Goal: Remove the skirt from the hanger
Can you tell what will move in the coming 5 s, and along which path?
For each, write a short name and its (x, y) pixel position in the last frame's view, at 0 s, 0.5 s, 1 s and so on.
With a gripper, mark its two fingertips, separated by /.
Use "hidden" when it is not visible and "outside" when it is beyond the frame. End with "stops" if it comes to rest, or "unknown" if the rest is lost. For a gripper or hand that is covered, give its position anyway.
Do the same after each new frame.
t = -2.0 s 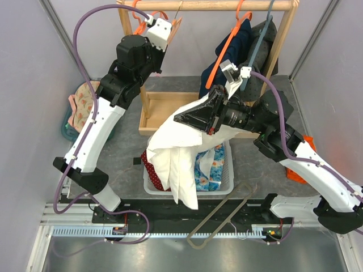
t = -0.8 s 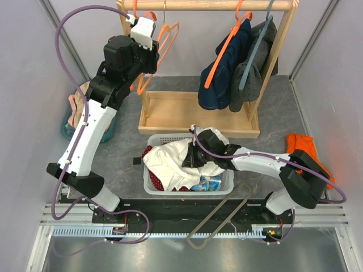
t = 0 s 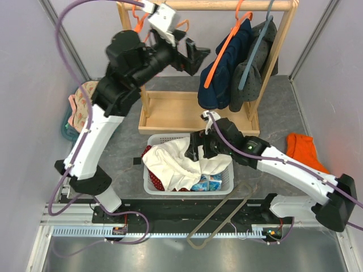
blue denim skirt: (224, 68) (224, 68) (223, 66) (206, 68) (188, 81) (178, 89) (173, 90) (194, 87) (225, 83) (277, 100) (300, 151)
orange plastic hanger: (229, 46) (229, 46) (228, 42) (206, 43) (184, 45) (179, 50) (179, 52) (187, 56) (202, 58) (201, 62) (179, 116)
blue-grey plastic hanger: (256, 48) (256, 48) (256, 46) (254, 47) (260, 48) (264, 48) stops
robot's left gripper: (186, 33)/(208, 49) (210, 51)/(229, 64) (220, 50)/(221, 51) (196, 42)/(197, 42) (165, 38)/(166, 39) (171, 51)/(172, 52) (171, 51)/(172, 52) (174, 51)/(175, 52) (179, 52)/(179, 52) (180, 55)/(180, 55) (175, 51)/(175, 51)
robot's right gripper: (187, 154)/(203, 149) (201, 150)/(216, 143) (205, 147)/(220, 140) (203, 139)/(218, 131) (187, 131)/(204, 124) (167, 120)/(177, 113) (165, 120)/(165, 120) (252, 56)/(252, 56) (285, 62)/(285, 62) outside (357, 62)/(357, 62)

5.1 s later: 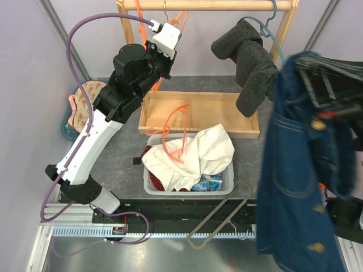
white garment: (188, 158) (188, 158) (188, 158) (188, 159) (189, 161) (189, 162) (189, 162) (192, 165) (196, 168) (195, 167) (194, 165)
blue denim skirt: (302, 165) (193, 104) (192, 118) (188, 132) (184, 150) (184, 156) (184, 155) (188, 159) stops
orange plastic hanger: (172, 134) (158, 118) (158, 118) (158, 118) (158, 118) (158, 118) (158, 118) (158, 118) (156, 111) (158, 98) (166, 93)
light orange hanger with metal hook: (169, 48) (170, 46) (170, 46) (169, 46) (169, 45) (168, 46) (167, 47) (167, 48) (167, 48) (163, 48) (158, 48)
white laundry basket: (188, 165) (188, 165) (188, 165) (188, 165) (188, 165) (188, 165) (189, 165) (192, 168) (195, 171) (194, 170) (193, 168)
robot's left gripper: (174, 52)/(174, 52) (175, 79)/(175, 79) (171, 78)/(171, 78) (149, 89)/(156, 95) (129, 99)/(146, 110) (128, 102)/(142, 115) (128, 113)/(137, 129) (128, 115)/(136, 131) (129, 122)/(132, 128) (129, 108)/(129, 109) (144, 122)/(145, 123)
robot's right gripper: (297, 51)/(297, 51) (203, 56)/(203, 56) (205, 66)/(205, 66) (189, 92)/(189, 92) (186, 113)/(186, 113) (188, 155)/(188, 155) (187, 156)/(187, 156) (198, 163)/(198, 163) (199, 163)/(199, 163) (196, 161)/(196, 161) (188, 147)/(194, 145)

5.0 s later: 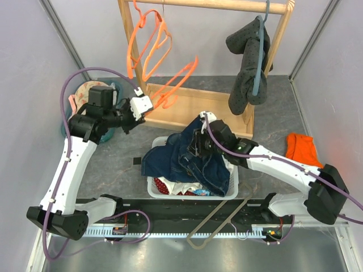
orange plastic hanger: (166, 92) (159, 129) (160, 139) (160, 139) (160, 139) (160, 139) (161, 135) (166, 116) (172, 74) (181, 53) (181, 40)
light orange hanger with metal hook: (158, 48) (168, 40) (162, 49) (170, 43) (166, 46) (169, 42) (164, 43) (169, 40) (165, 41) stops
orange plastic hanger: (143, 39) (147, 39) (142, 37) (138, 35) (136, 35) (138, 35) (138, 35) stops
blue-grey plastic hanger: (260, 50) (251, 50) (251, 49) (249, 49) (252, 50) (253, 50) (256, 50) stops
robot's left gripper: (144, 119)/(144, 120) (149, 135)/(150, 137) (151, 137)/(152, 141) (155, 143)/(162, 162) (159, 127)/(171, 145) (156, 132)/(167, 149) (160, 143)/(163, 148) (164, 130)/(164, 130) (170, 92)/(170, 92) (183, 70)/(183, 70) (181, 42)/(181, 42)
robot's right gripper: (189, 149)/(193, 147) (189, 125)/(202, 119) (193, 128)/(204, 116) (189, 137)/(200, 127) (190, 140)/(201, 131) (191, 140)/(203, 131) (193, 140)/(204, 131) (195, 141)/(206, 133) (196, 140)/(208, 132) (197, 141)/(208, 133) (194, 144)/(205, 137)

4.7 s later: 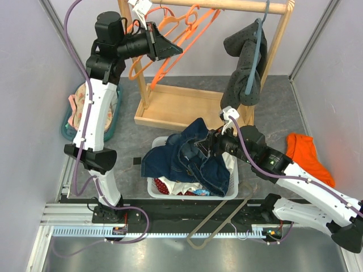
orange plastic hanger: (184, 43) (178, 37) (179, 36) (179, 37) (185, 39) (183, 40) (183, 41) (188, 42) stops
blue-grey plastic hanger: (256, 50) (257, 50) (256, 50) (257, 50) (256, 50) (256, 50) (257, 50) (258, 50) (254, 49) (246, 47) (245, 45)
robot's left gripper: (181, 50)/(181, 50) (181, 35)/(181, 35) (182, 33)/(182, 33) (181, 39)/(181, 39) (170, 50)/(179, 49) (129, 45)/(145, 51) (139, 72)/(154, 77) (139, 80)/(154, 87) (138, 82)/(154, 89) (139, 85)/(155, 92) (138, 88)/(154, 95)
robot's right gripper: (195, 144)/(206, 137) (194, 144)/(205, 137) (195, 145)/(205, 139) (195, 144)/(206, 138) (197, 142)/(208, 135) (228, 91)/(243, 88) (233, 50)/(256, 50) (247, 37)/(272, 40) (263, 34)/(287, 37) (251, 35)/(271, 38) (244, 38)/(264, 41)

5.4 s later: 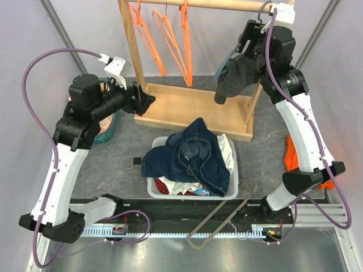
grey dotted skirt: (241, 67) (243, 69) (245, 69) (237, 66) (231, 63) (233, 64) (227, 61) (235, 58) (228, 57) (224, 94) (211, 115)
blue-grey plastic hanger: (244, 45) (247, 47) (249, 48) (244, 48) (244, 48) (246, 46) (241, 44) (246, 46) (245, 48) (238, 73) (230, 92)
robot's left gripper: (139, 90)/(154, 97) (139, 93)/(155, 100) (138, 94)/(153, 101) (137, 94)/(153, 101) (136, 94)/(152, 101) (136, 95)/(152, 101) (136, 95)/(152, 101) (136, 95)/(152, 102) (137, 96)/(153, 103) (154, 92)/(167, 106) (156, 81)/(168, 99)
robot's right gripper: (242, 36)/(262, 40) (243, 33)/(263, 38) (249, 35)/(260, 38) (238, 20)/(238, 20) (230, 22)/(244, 22) (240, 31)/(257, 31) (244, 43)/(249, 43) (243, 42)/(244, 42) (242, 38)/(243, 38) (251, 84)/(252, 84) (247, 106)/(247, 105)

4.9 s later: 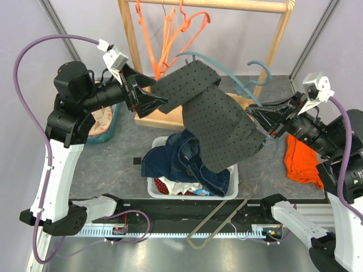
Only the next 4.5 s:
grey dotted skirt: (212, 115) (211, 115) (209, 119) (206, 121) (214, 124) (216, 125) (212, 123) (209, 120) (197, 104) (186, 83)
orange plastic hanger: (146, 37) (141, 37) (138, 35) (136, 34) (138, 34) (140, 34) (142, 36) stops
blue-grey plastic hanger: (231, 92) (226, 93) (224, 94) (224, 90) (227, 91) (227, 95) (222, 92) (218, 88) (226, 90) (235, 82)
robot's left gripper: (156, 82)/(168, 99) (160, 85)/(173, 98) (169, 88)/(176, 103) (173, 88)/(173, 91) (128, 66)/(130, 104) (169, 92)/(176, 110) (167, 93)/(176, 114) (181, 103)/(181, 103) (174, 68)/(174, 68) (160, 55)/(160, 55)
robot's right gripper: (248, 105)/(249, 104) (241, 108)/(242, 107) (240, 109)/(240, 108) (239, 103)/(240, 102) (238, 99)/(239, 98) (238, 103)/(239, 103) (238, 103)/(238, 102) (237, 101)/(238, 100) (238, 103)/(239, 102) (244, 93)/(245, 92)

